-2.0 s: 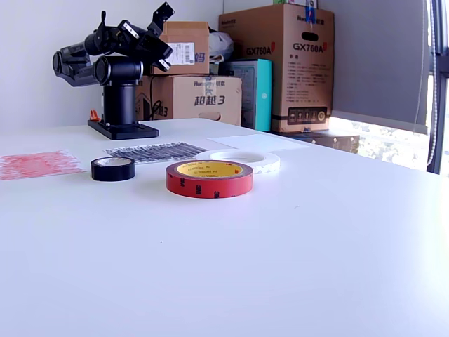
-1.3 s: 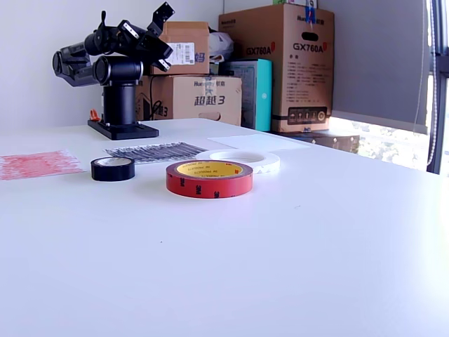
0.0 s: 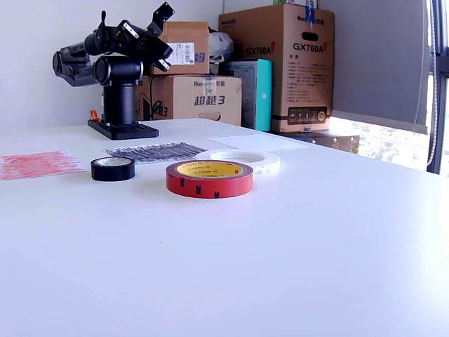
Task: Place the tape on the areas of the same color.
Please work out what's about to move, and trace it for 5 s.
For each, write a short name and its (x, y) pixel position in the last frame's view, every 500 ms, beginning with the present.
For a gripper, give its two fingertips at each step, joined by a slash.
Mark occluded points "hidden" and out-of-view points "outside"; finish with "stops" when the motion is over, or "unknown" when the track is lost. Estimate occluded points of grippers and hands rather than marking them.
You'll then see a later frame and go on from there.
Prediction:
black robot gripper: (145, 55)/(149, 58) (145, 55)/(149, 58) (145, 54)/(149, 57) (147, 51)/(150, 53) outside outside outside outside (159, 93)/(165, 93) (165, 103)/(175, 102) (176, 119)/(192, 118)

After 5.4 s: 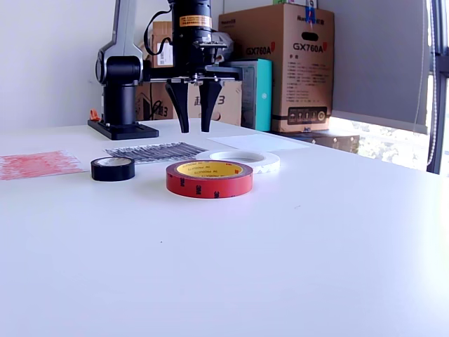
white tape roll: (237, 162) (237, 162) (237, 162) (237, 162) (237, 162) (237, 162) (237, 162) (237, 162) (237, 162) (244, 151) (256, 132)
black robot gripper: (185, 132)/(205, 131) (189, 138)/(213, 137) (192, 145)/(221, 143) (187, 140)/(218, 139) (188, 138)/(219, 137) (190, 149)/(220, 147) (187, 160)/(217, 159) (189, 163)/(220, 161) (190, 167)/(217, 165) (199, 157)/(222, 155) (215, 138)/(233, 136)

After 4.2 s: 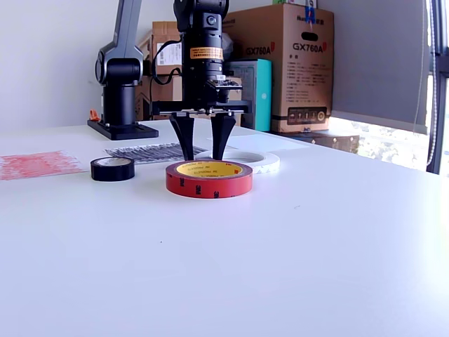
white tape roll: (237, 162) (249, 143) (260, 124) (280, 114) (269, 125) (264, 128) (260, 131) (256, 136) (257, 139) stops
black robot gripper: (189, 168)/(216, 167) (205, 149)/(227, 147) (221, 130)/(237, 128) (259, 119)/(270, 116) (257, 130)/(265, 127) (248, 133)/(258, 130) (242, 136)/(252, 134) (237, 141)/(248, 138) (237, 141)/(250, 138) (237, 141)/(252, 138) (205, 125)/(228, 123)

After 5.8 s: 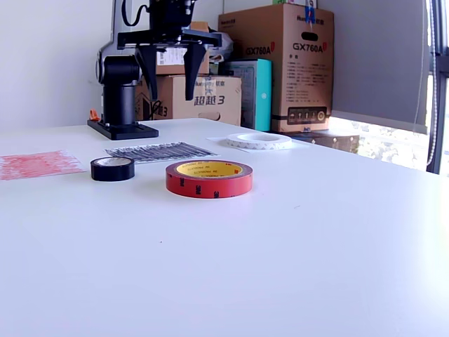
black tape roll: (113, 169) (113, 169) (113, 169) (113, 169) (113, 169) (113, 169) (113, 169) (139, 151) (169, 130) (166, 122) (159, 129)
black robot gripper: (154, 100)/(189, 100) (121, 124)/(157, 123) (99, 136)/(138, 136) (105, 149)/(144, 149) (109, 161)/(146, 160) (112, 164)/(149, 163) (120, 171)/(147, 170) (149, 152)/(168, 151) (181, 132)/(192, 130) (175, 125)/(185, 123) (168, 131)/(178, 130)

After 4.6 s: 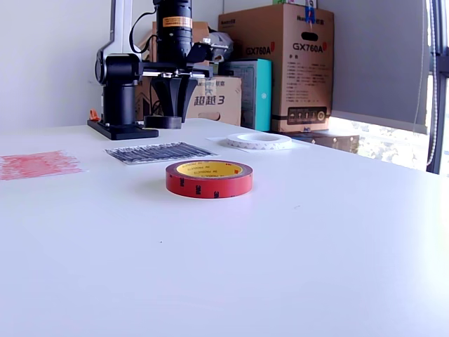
black tape roll: (163, 122) (159, 131) (156, 135) (158, 136) (159, 148) stops
black robot gripper: (171, 124)/(182, 123) (167, 133)/(177, 131) (164, 136)/(174, 134) (166, 136)/(176, 135) (161, 140)/(175, 139) (175, 129)/(190, 128) (189, 101)/(208, 101) (172, 97)/(197, 96) (161, 104)/(189, 103) (160, 133)/(187, 132) (155, 160)/(186, 159)

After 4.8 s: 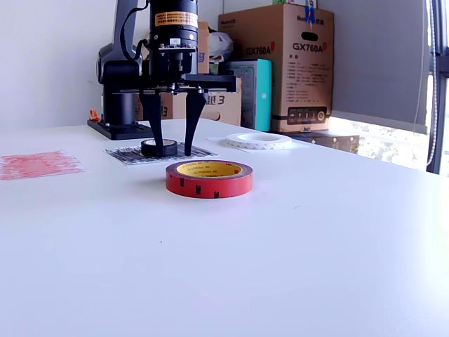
red tape roll: (209, 179) (209, 179) (207, 179) (196, 172) (176, 143) (114, 130) (41, 122) (25, 130) (27, 142) (27, 148) (27, 153)
black robot gripper: (160, 156)/(187, 155) (148, 166)/(184, 165) (141, 176)/(179, 175) (146, 176)/(167, 175) (127, 146)/(145, 146) (74, 133)/(88, 132) (12, 124)/(22, 123) (0, 132)/(8, 131) (0, 144)/(9, 142) (0, 149)/(8, 148) (0, 154)/(8, 152)

